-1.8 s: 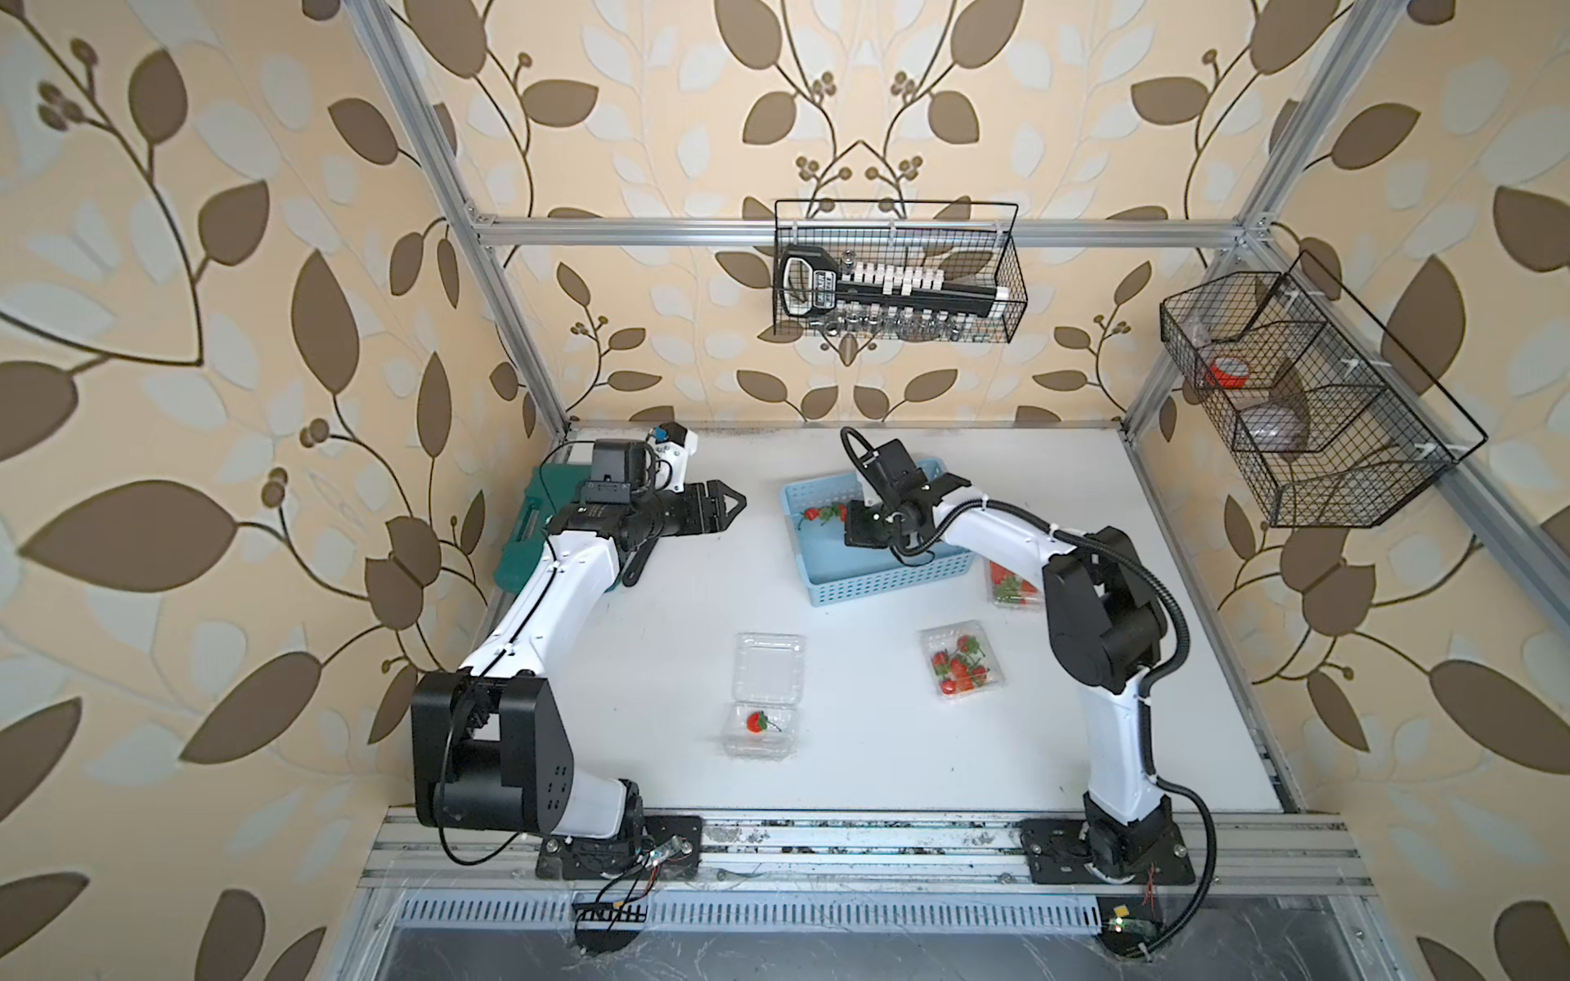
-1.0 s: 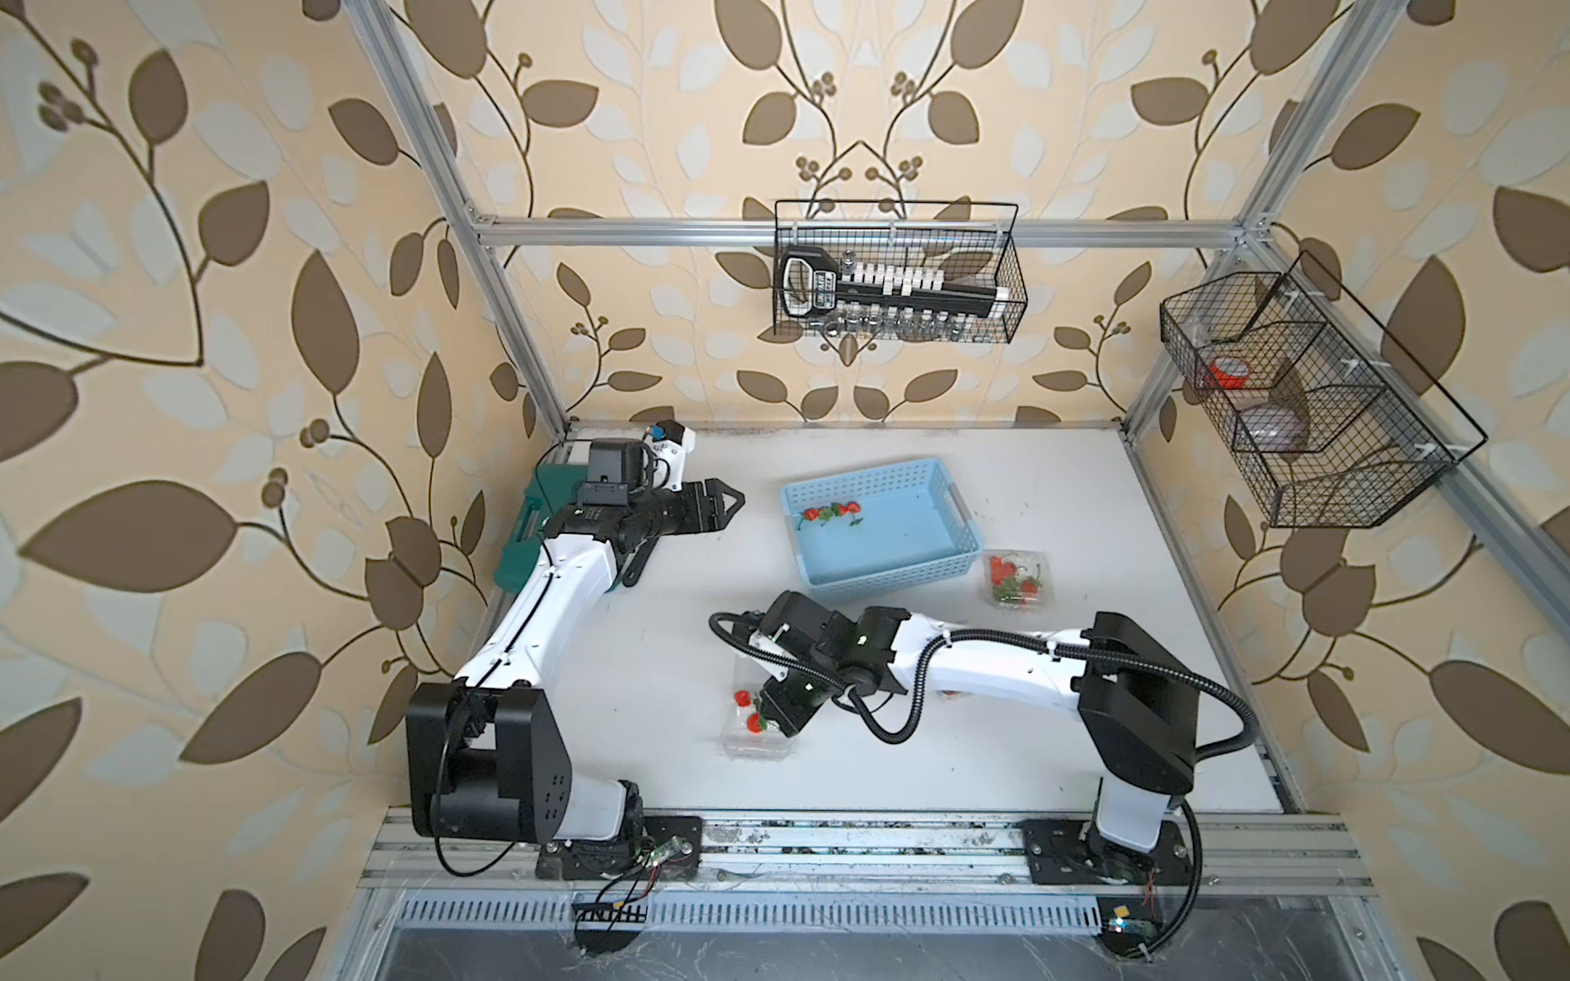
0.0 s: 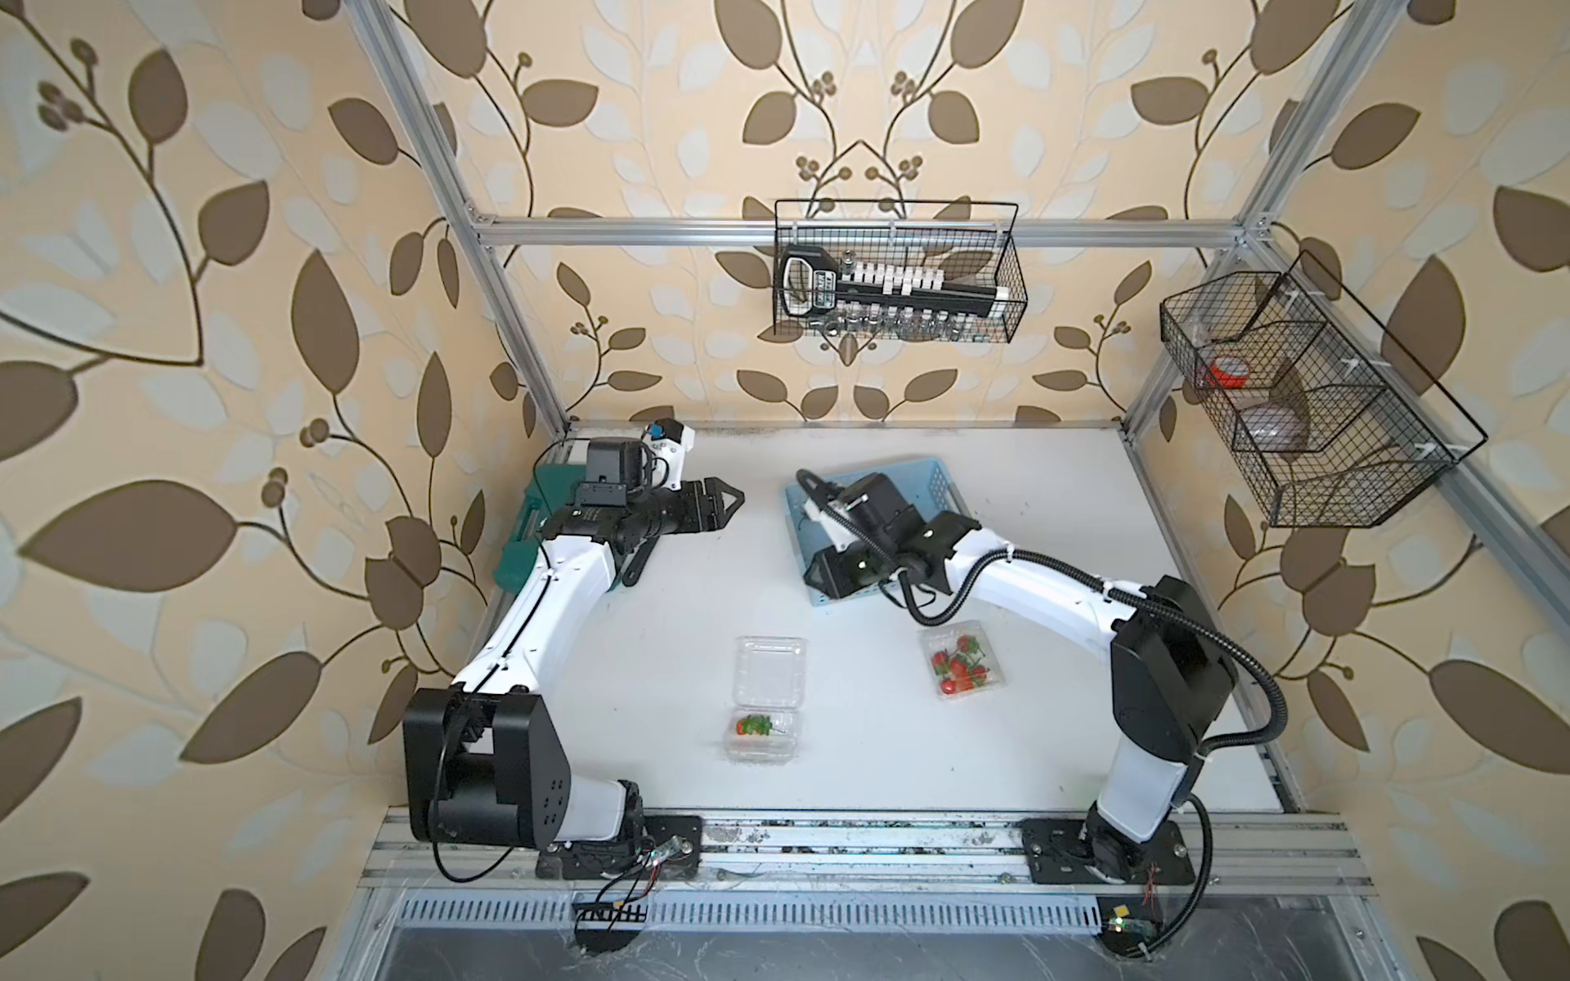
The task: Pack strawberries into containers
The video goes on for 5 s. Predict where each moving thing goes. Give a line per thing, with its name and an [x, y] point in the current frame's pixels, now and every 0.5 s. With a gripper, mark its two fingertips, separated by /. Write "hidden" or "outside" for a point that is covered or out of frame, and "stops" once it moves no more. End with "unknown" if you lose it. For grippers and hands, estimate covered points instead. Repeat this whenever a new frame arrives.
strawberry: hidden [851, 510] hidden hidden hidden [782, 606] [765, 676] [758, 721] [756, 734] stops
robot's right gripper: [805, 581]/[822, 574] [847, 498]/[864, 499] [850, 511]/[865, 512] [850, 515]/[856, 515] [863, 523]/[863, 523] [811, 568]/[812, 568] [766, 699]/[766, 699] [763, 750]/[770, 740] [787, 629]/[799, 620] [834, 505]/[849, 504] [832, 506]/[848, 508]

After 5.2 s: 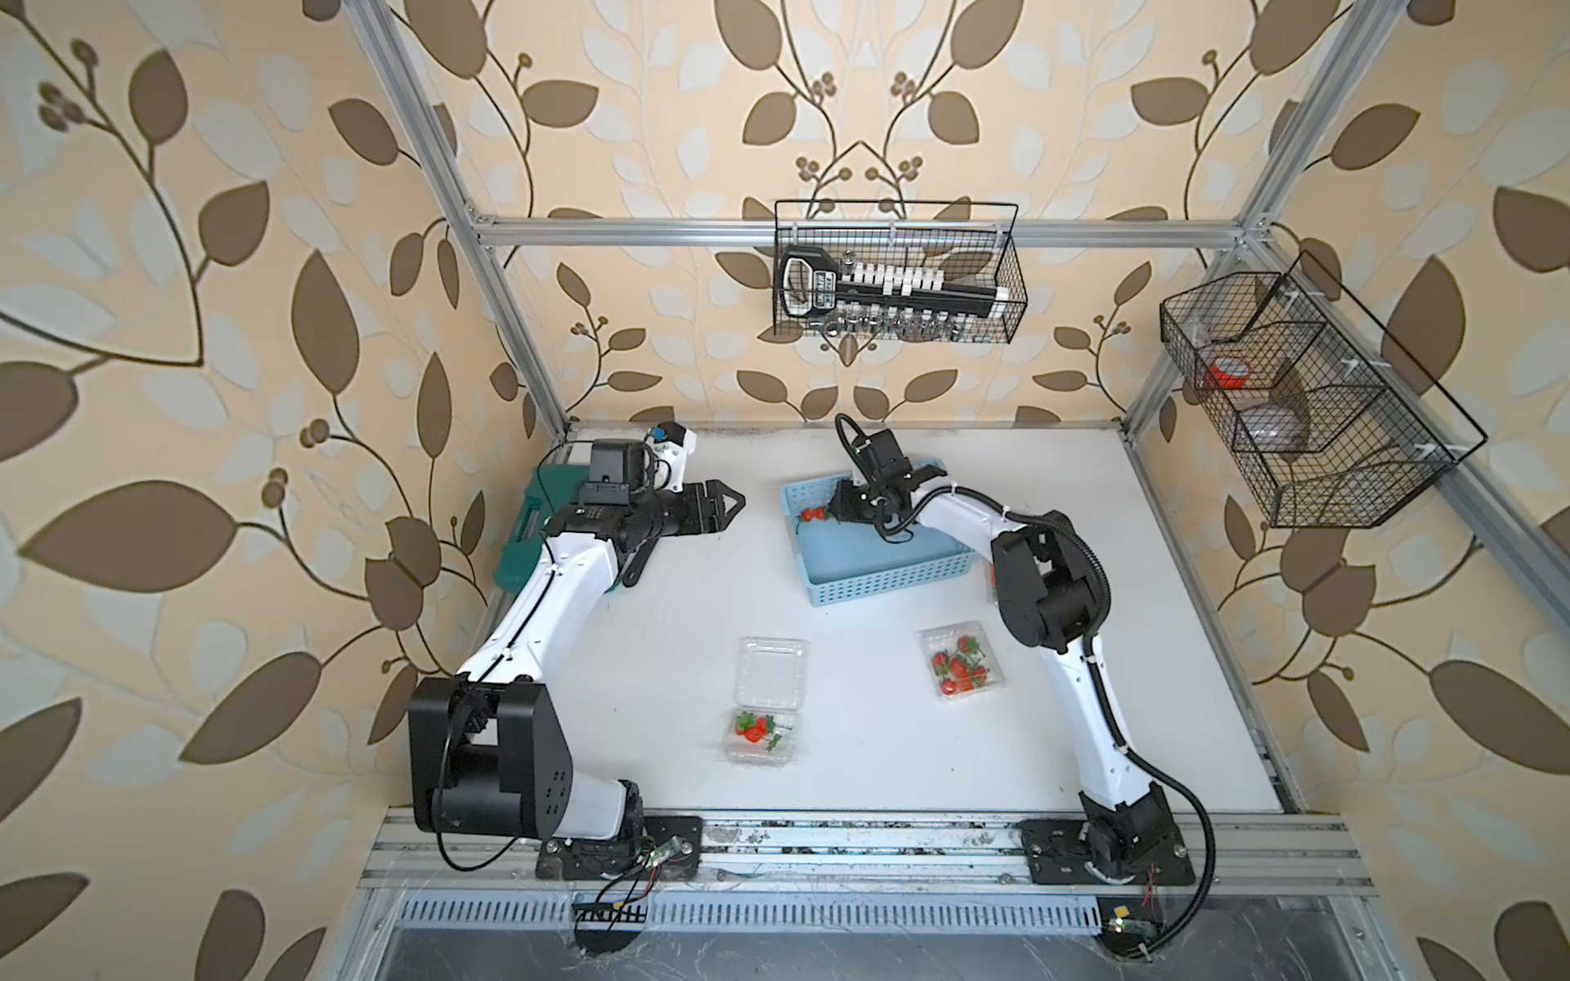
strawberry: hidden hidden hidden hidden hidden [794, 642] [775, 737] stops
robot's right gripper: [831, 506]/[846, 508] [835, 504]/[847, 506] [837, 503]/[852, 504] [842, 503]/[850, 503] [857, 502]/[865, 502] [781, 656]/[788, 651] [768, 735]/[780, 724] [787, 643]/[805, 634] [822, 508]/[839, 509] [827, 515]/[842, 513] [832, 519]/[833, 518]

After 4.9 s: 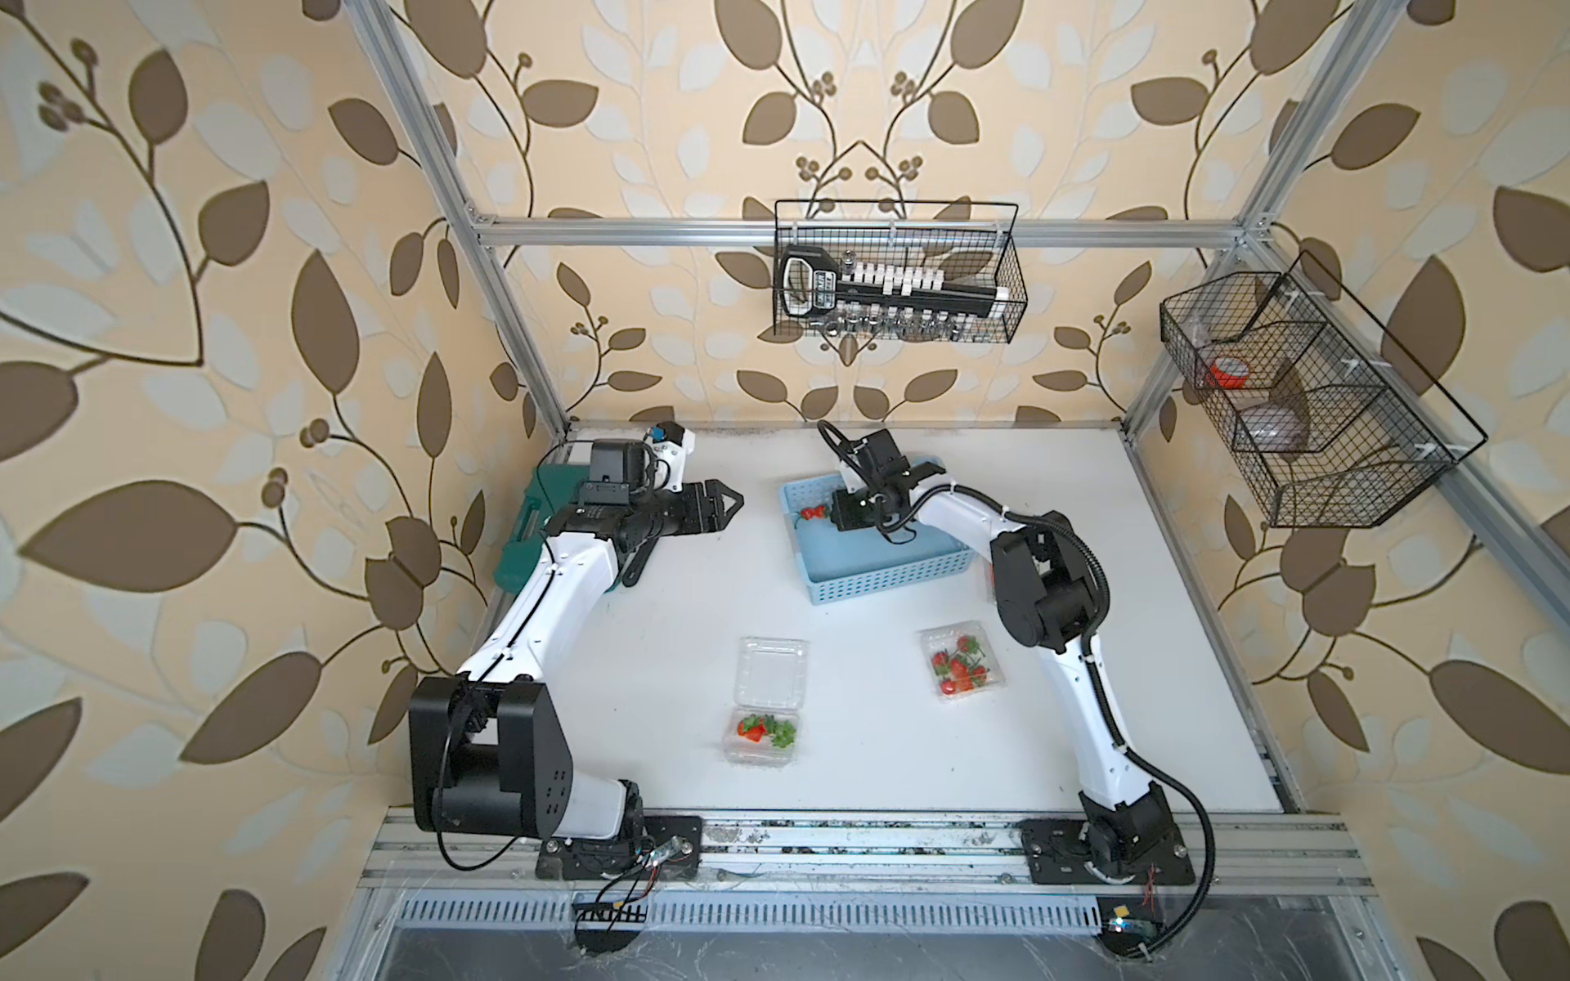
strawberry: [822, 513] [834, 510] [779, 621] [760, 704] [763, 739] stops
robot's right gripper: [832, 517]/[835, 517] [838, 518]/[839, 518] [791, 589]/[792, 589] [774, 729]/[774, 729] [775, 744]/[785, 727] [796, 562]/[810, 555] [813, 510]/[828, 515] [799, 504]/[815, 512] [798, 509]/[815, 514] [813, 510]/[820, 511] [841, 516]/[847, 516]

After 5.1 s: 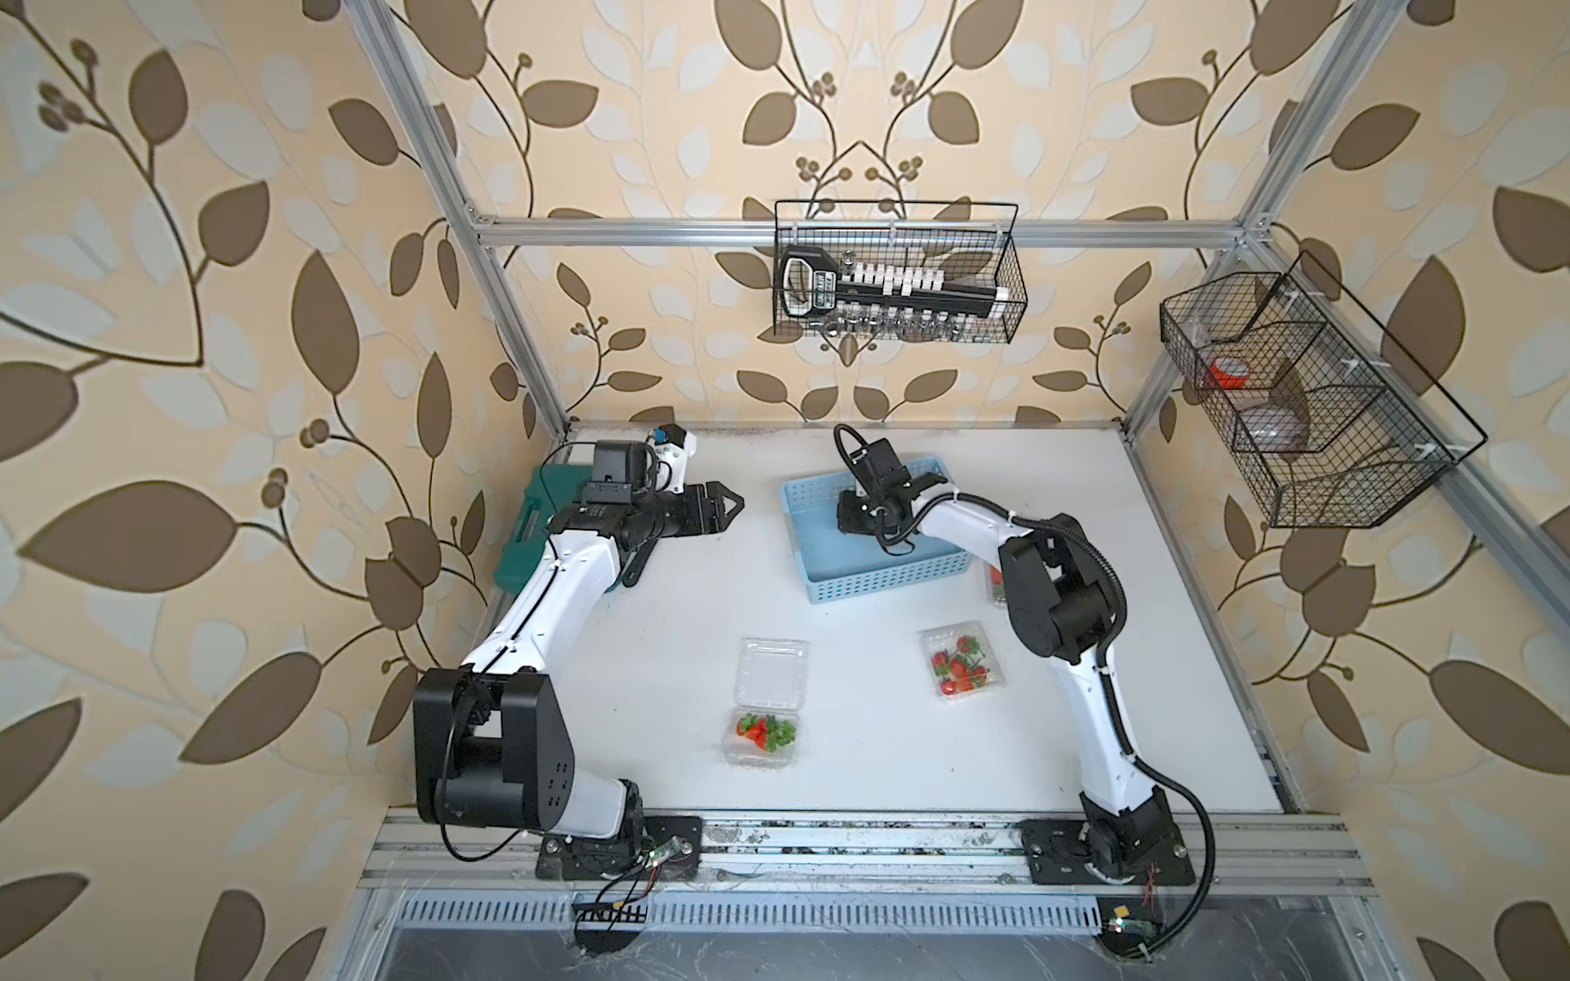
clear clamshell container: [765, 699] [765, 699] [765, 699] [764, 704] [768, 716] [773, 721] [773, 721] [773, 721] [789, 688] [799, 662] [798, 653]
strawberry: [765, 726] [765, 726] [765, 726] [764, 728] [769, 736] [777, 741] [778, 741] [778, 741] [797, 708] [809, 682] [807, 673]
strawberry: [746, 726] [746, 726] [746, 726] [746, 729] [751, 742] [757, 750] [758, 750] [758, 750] [779, 718] [792, 692] [791, 684]
strawberry: [756, 736] [756, 736] [756, 736] [757, 738] [763, 750] [770, 758] [773, 758] [773, 758] [794, 723] [806, 697] [805, 688]
strawberry: [785, 733] [785, 733] [785, 733] [785, 733] hidden [797, 738] [797, 738] [797, 738] [817, 704] [828, 677] [825, 668]
strawberry: [765, 741] [765, 741] [765, 741] [765, 744] [774, 757] [784, 766] [785, 768] [785, 768] [807, 736] [821, 712] [819, 704]
strawberry: hidden hidden hidden hidden [795, 758] [796, 755] [797, 753] [797, 753] [818, 722] [831, 697] [829, 688]
robot's left gripper: [705, 507]/[741, 503] [705, 507]/[741, 503] [705, 507]/[741, 503] [704, 507]/[741, 502] [693, 509]/[732, 502] [693, 544]/[731, 534] [696, 567]/[733, 555] [698, 568]/[735, 556] [702, 569]/[738, 557] [705, 570]/[740, 558] [716, 574]/[750, 562]
robot's right gripper: [843, 518]/[850, 519] [840, 511]/[847, 511] [785, 687]/[791, 682] [772, 741]/[778, 735] [780, 753]/[794, 738] [802, 738]/[819, 723] [830, 768]/[845, 757] [818, 770]/[832, 760] [841, 726]/[845, 725] [851, 672]/[854, 671] [844, 661]/[859, 653]

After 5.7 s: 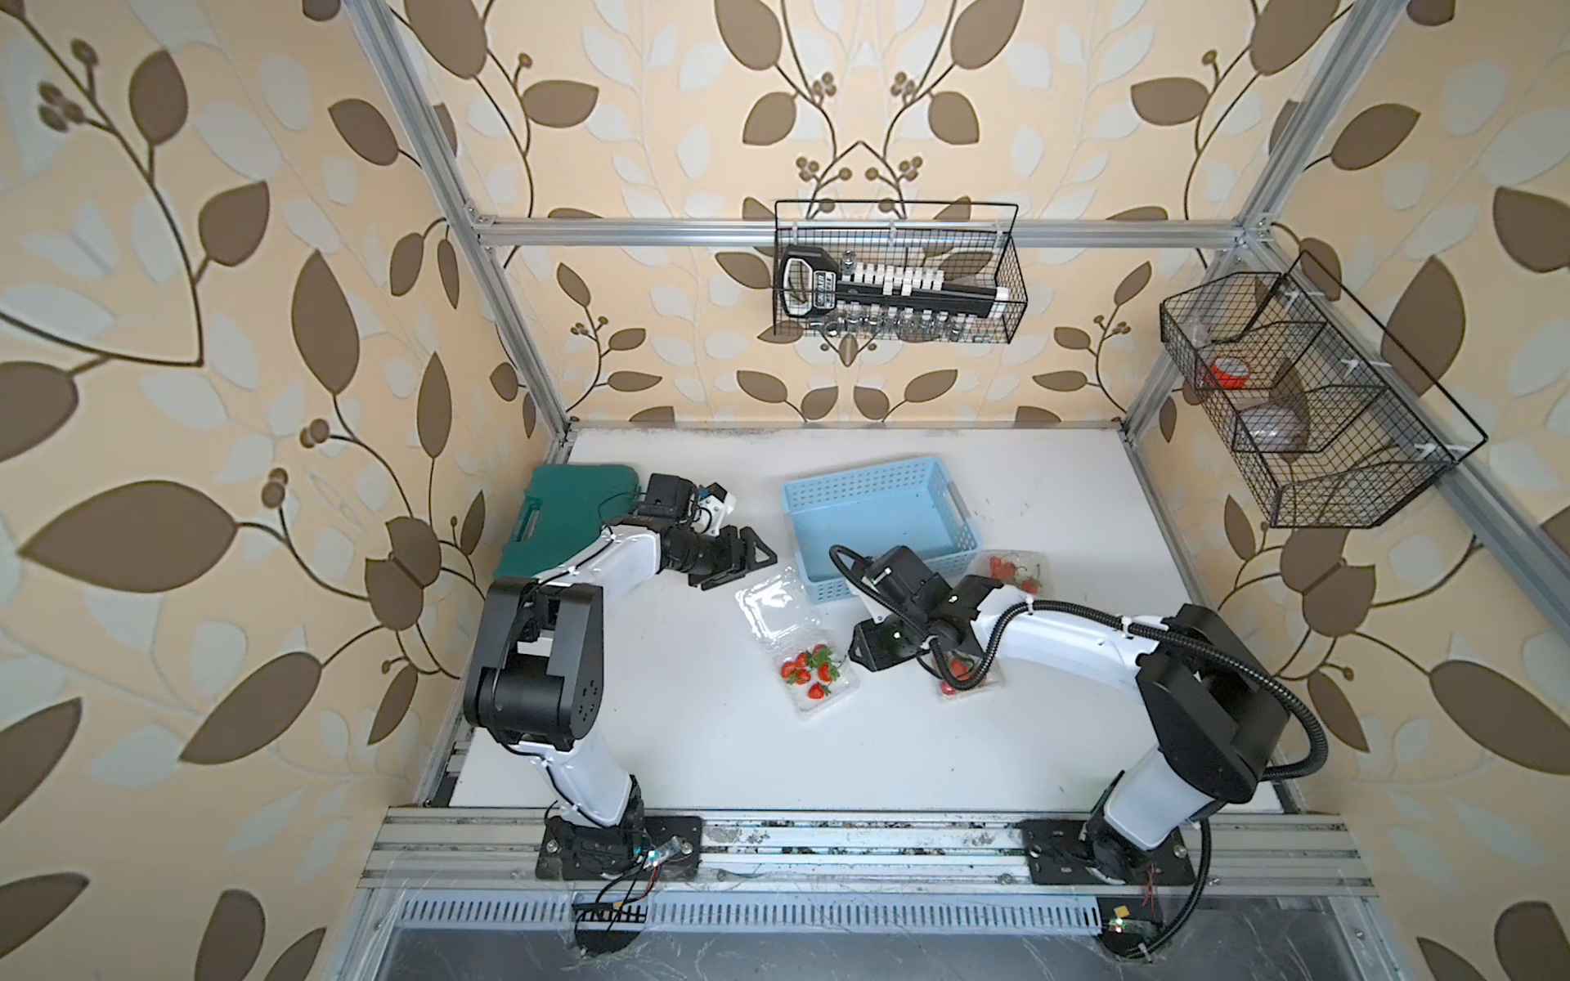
clear clamshell container: [797, 640] [799, 642] [804, 650] [812, 665] stops
robot's left gripper: [747, 572]/[776, 559] [765, 578]/[793, 566] [774, 585]/[803, 577] [794, 598]/[825, 598] [820, 643]/[853, 649] [820, 670]/[854, 676] [827, 664]/[860, 670] [828, 663]/[861, 669] [829, 663]/[862, 670] [826, 666]/[858, 673] [817, 669]/[851, 677]
robot's right gripper: [851, 656]/[867, 651] [849, 659]/[865, 654] [862, 671]/[878, 666] [868, 670]/[885, 667] [891, 645]/[908, 645] [879, 650]/[896, 651] [862, 677]/[879, 677] [852, 680]/[869, 679] stops

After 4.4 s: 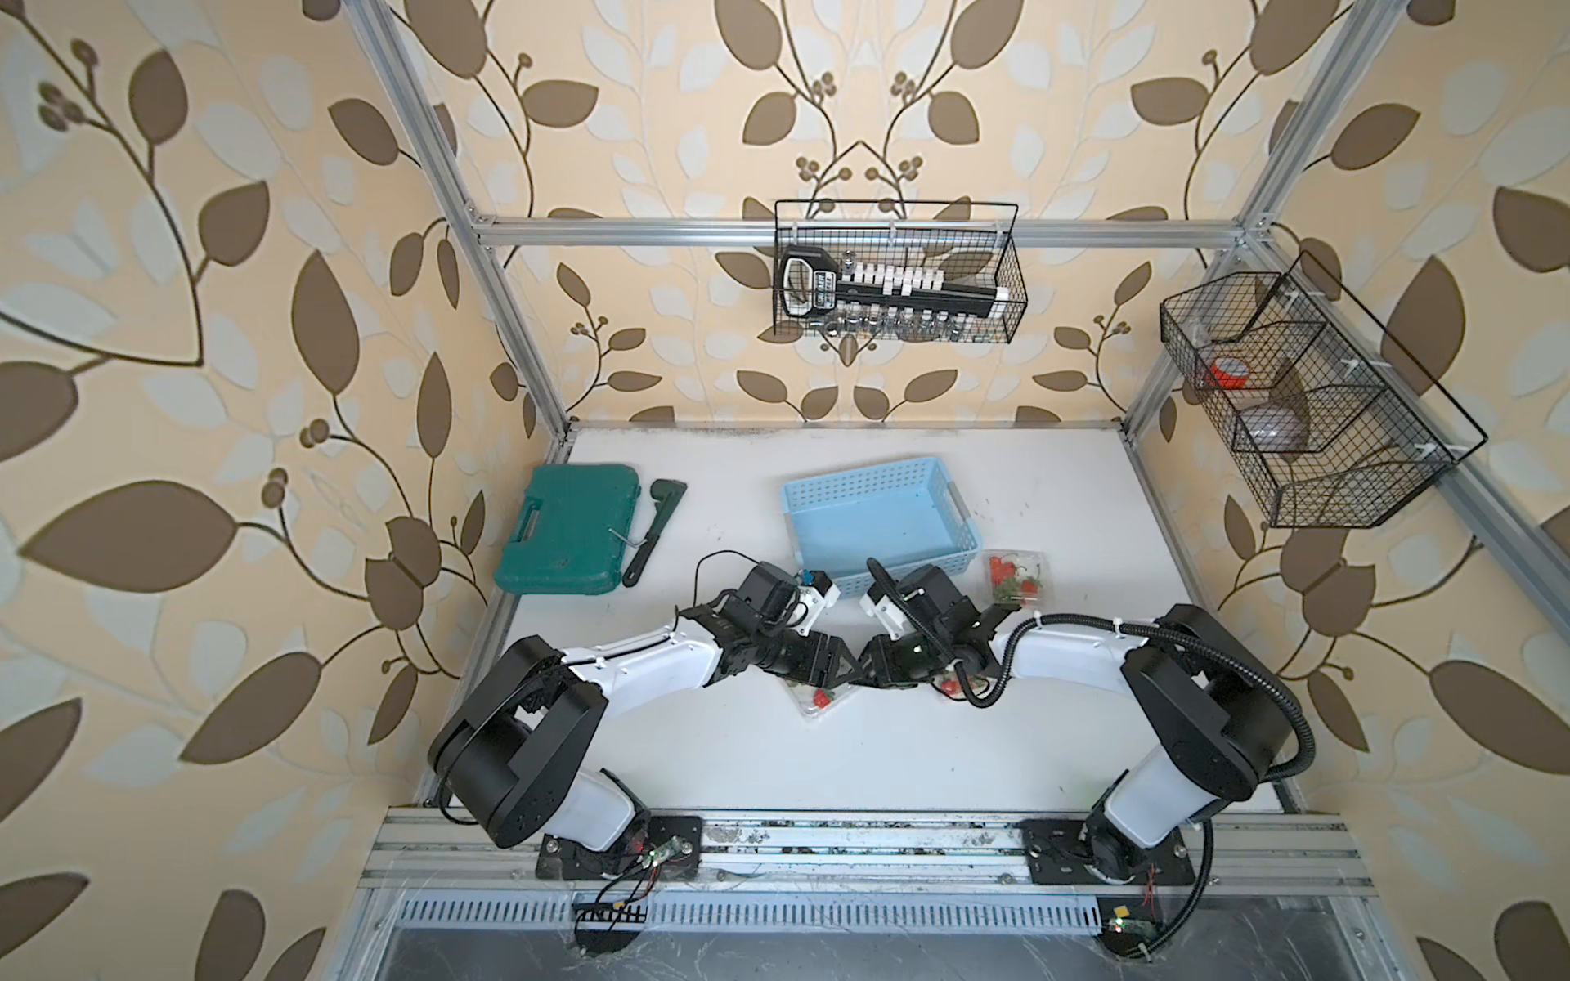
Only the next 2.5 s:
robot's left gripper: [826, 665]/[859, 672] [819, 669]/[853, 677] [787, 635]/[832, 646] [635, 575]/[699, 562] [607, 591]/[667, 577] [630, 577]/[688, 571]
robot's right gripper: [850, 681]/[860, 681] [851, 681]/[861, 682] [862, 661]/[886, 659] [1028, 543]/[1093, 560] [1061, 564]/[1122, 585] [1031, 553]/[1091, 562]

